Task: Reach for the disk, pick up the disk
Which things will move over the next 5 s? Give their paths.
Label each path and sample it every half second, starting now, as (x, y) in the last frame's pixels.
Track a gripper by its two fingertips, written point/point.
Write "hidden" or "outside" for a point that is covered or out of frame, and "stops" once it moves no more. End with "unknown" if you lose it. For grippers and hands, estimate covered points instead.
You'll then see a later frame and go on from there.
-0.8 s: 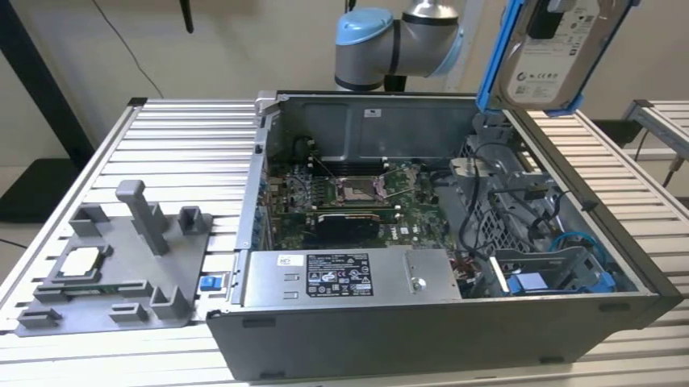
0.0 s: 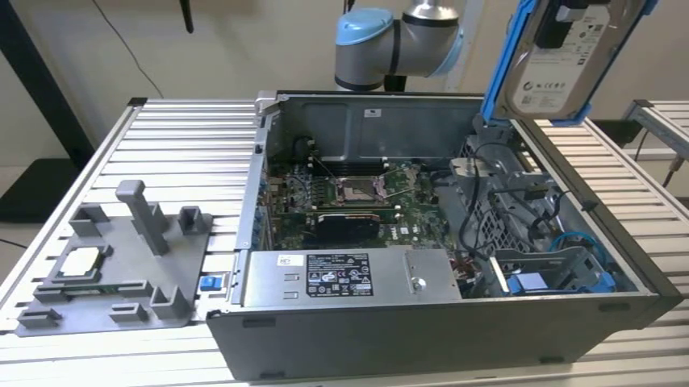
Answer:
hard disk in blue caddy: (563, 46) (568, 52) (574, 58) (579, 63) (584, 69) (590, 78) (595, 85) (601, 94) (606, 102) (611, 112) (615, 121)
black robot gripper: (548, 45)/(546, 37) (553, 53)/(551, 44) (559, 59)/(556, 50) (564, 65)/(560, 56) (568, 72)/(565, 62) (575, 81)/(572, 72) (580, 90)/(577, 80) (586, 99)/(582, 89) (592, 109)/(588, 99) (597, 119)/(592, 109) (601, 129)/(597, 118)

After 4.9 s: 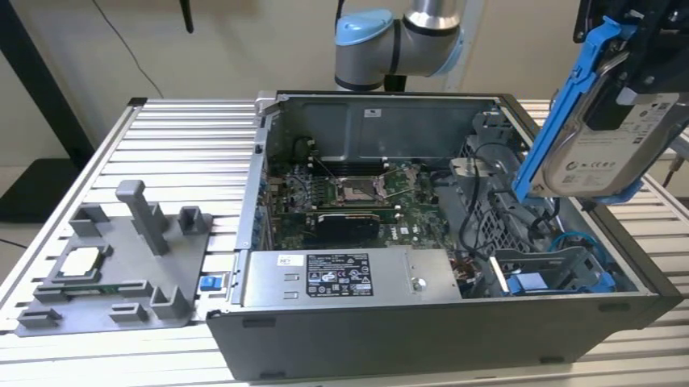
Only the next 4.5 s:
hard disk in blue caddy: (615, 119) (616, 125) (617, 128) (617, 128) (617, 133) (619, 143) (621, 154) (621, 163) (619, 173) (615, 183)
black robot gripper: (601, 128)/(596, 117) (602, 134)/(598, 123) (603, 137)/(599, 126) (603, 138)/(599, 127) (603, 142)/(599, 131) (605, 153)/(601, 141) (607, 164)/(603, 153) (608, 174)/(604, 162) (606, 183)/(602, 172) (602, 193)/(598, 182)

